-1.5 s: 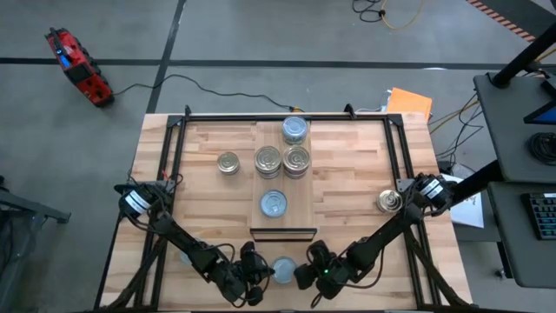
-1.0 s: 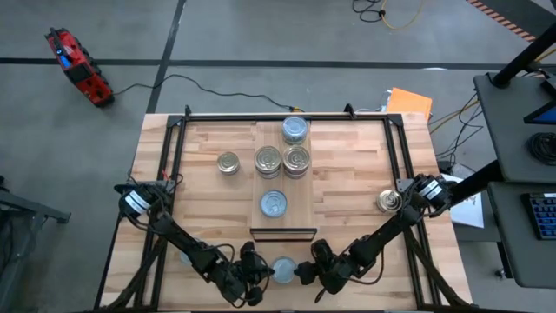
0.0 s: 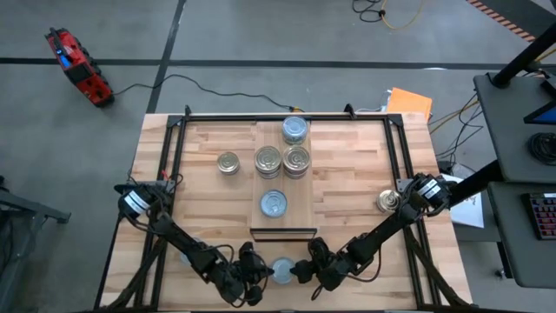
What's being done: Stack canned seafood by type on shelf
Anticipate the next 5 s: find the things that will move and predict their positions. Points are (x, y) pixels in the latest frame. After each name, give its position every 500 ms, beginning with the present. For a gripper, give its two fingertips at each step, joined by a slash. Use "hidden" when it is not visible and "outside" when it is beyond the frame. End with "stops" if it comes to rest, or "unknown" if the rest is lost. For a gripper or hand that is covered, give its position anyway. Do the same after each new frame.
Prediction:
flat blue-silver can: (283, 270) (283, 270) (282, 270) (280, 269) (278, 268) (276, 266) (272, 264) (269, 263) (272, 266) (274, 268) (273, 256)
robot's left gripper: (273, 273)/(273, 273) (271, 272)/(271, 272) (273, 273)/(273, 273) (270, 275)/(270, 275) (270, 274)/(270, 274) (270, 274)/(270, 274) (269, 273)/(269, 273) (269, 273)/(269, 273) (269, 273)/(269, 273) (268, 276)/(268, 276) (258, 277)/(258, 277)
robot's right gripper: (290, 271)/(300, 267) (289, 272)/(299, 268) (286, 274)/(296, 270) (286, 273)/(295, 269) (281, 274)/(290, 268) (281, 274)/(288, 268) (286, 277)/(293, 268) (282, 274)/(288, 258) (274, 276)/(279, 258) (275, 271)/(277, 263) (277, 274)/(279, 265)

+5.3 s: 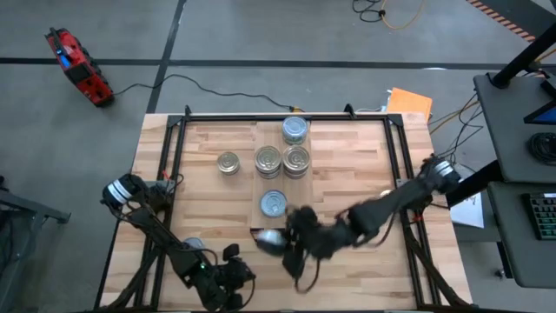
flat blue-silver can: (271, 241) (279, 196) (286, 151) (294, 106) (309, 114) (309, 119) (308, 118) (300, 119) (298, 121) stops
robot's left gripper: (255, 278)/(255, 278) (250, 272)/(250, 272) (245, 249)/(245, 249) (242, 240)/(242, 240) (240, 237)/(240, 237) stops
robot's right gripper: (273, 246)/(276, 238) (278, 144)/(282, 141) (285, 93)/(286, 94) (300, 101)/(298, 104) (315, 113)/(315, 117) (314, 114)/(314, 118) (312, 111)/(313, 115) (304, 111)/(304, 115) (303, 115)/(305, 121) (301, 118)/(304, 124) (300, 120)/(302, 126)

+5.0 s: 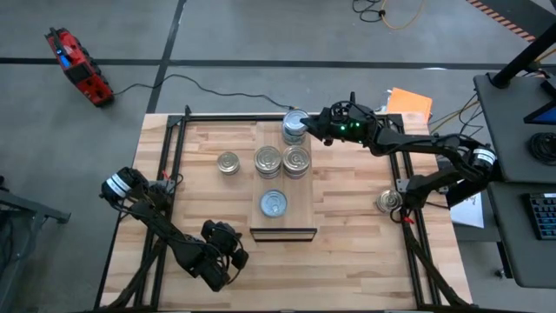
robot's left gripper: (241, 235)/(241, 235) (241, 235)/(241, 235) (241, 235)/(241, 235) (241, 235)/(241, 235) (241, 235)/(241, 235) (242, 236)/(242, 236) (243, 236)/(243, 236) (243, 239)/(243, 239) (235, 250)/(235, 250) (221, 262)/(221, 262) (205, 261)/(205, 261)
robot's right gripper: (300, 120)/(302, 126) (300, 120)/(302, 126) (300, 120)/(302, 126) (298, 121)/(305, 125) (299, 125)/(307, 128) (298, 127)/(306, 128) (296, 128)/(305, 129) (300, 132)/(308, 133) (309, 135)/(314, 136) (317, 171)/(320, 170) (331, 217)/(332, 216)

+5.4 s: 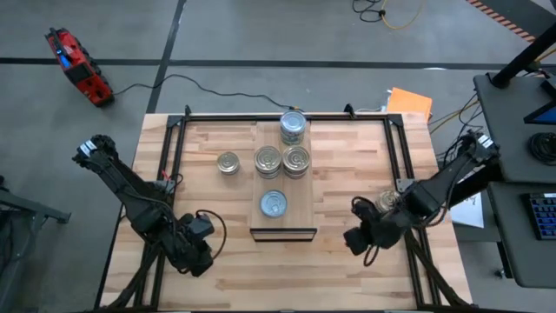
small gold pull-tab can: (389, 202) hidden hidden hidden hidden hidden hidden hidden (354, 225) (348, 234) (335, 254)
robot's left gripper: (210, 252)/(210, 252) (215, 246)/(215, 246) (225, 241)/(225, 241) (226, 239)/(226, 239) (228, 237)/(228, 237) (228, 236)/(228, 236) (228, 237)/(228, 237) (229, 237)/(229, 237) (237, 247)/(237, 247) (241, 255)/(241, 255) (259, 277)/(259, 277)
robot's right gripper: (346, 245)/(346, 245) (393, 211)/(393, 211) (392, 202)/(392, 202) (387, 200)/(387, 200) (378, 194)/(378, 194) (385, 197)/(385, 197) (374, 205)/(374, 205) (351, 229)/(351, 229) (354, 234)/(354, 234) (345, 243)/(345, 243) (337, 257)/(337, 257)

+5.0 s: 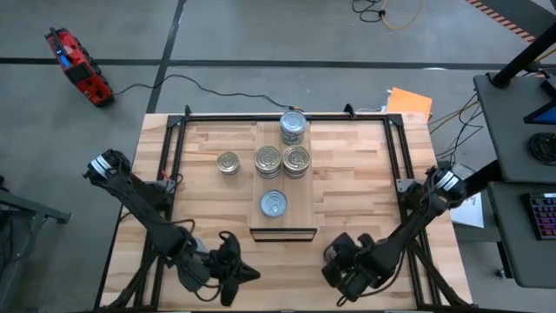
small gold pull-tab can: (335, 254) (335, 255) (335, 255) (330, 258) (308, 266) (301, 268) (300, 267) (301, 267) (303, 268) (305, 271) (306, 278)
robot's left gripper: (259, 277)/(259, 277) (250, 282)/(250, 282) (261, 287)/(261, 287) (267, 292)/(267, 292) (276, 303)/(276, 303) (278, 295)/(278, 295) (281, 286)/(282, 287) (281, 278)/(286, 282) (281, 272)/(289, 278) (282, 273)/(289, 279) (295, 279)/(303, 290)
robot's right gripper: (337, 257)/(337, 257) (353, 249)/(353, 249) (348, 255)/(348, 255) (352, 251)/(352, 251) (334, 260)/(334, 260) (315, 272)/(315, 272) (310, 274)/(310, 274) (311, 271)/(311, 271) (314, 274)/(314, 274) stops

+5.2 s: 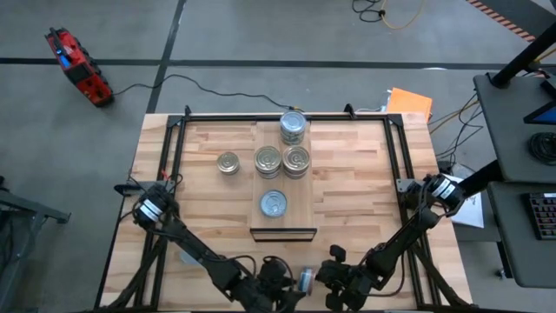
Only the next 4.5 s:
small gold pull-tab can: (306, 281) (306, 277) (307, 272) (307, 267) (307, 266) (307, 268) (306, 267) (305, 267) (303, 271) (301, 276)
robot's left gripper: (297, 283)/(306, 294) (295, 277)/(308, 292) (298, 273)/(312, 289) (301, 264)/(314, 281) (299, 258)/(312, 274) (302, 260)/(315, 277) (302, 260)/(315, 276) (302, 259)/(315, 274) (304, 265)/(312, 275) (299, 273)/(305, 283)

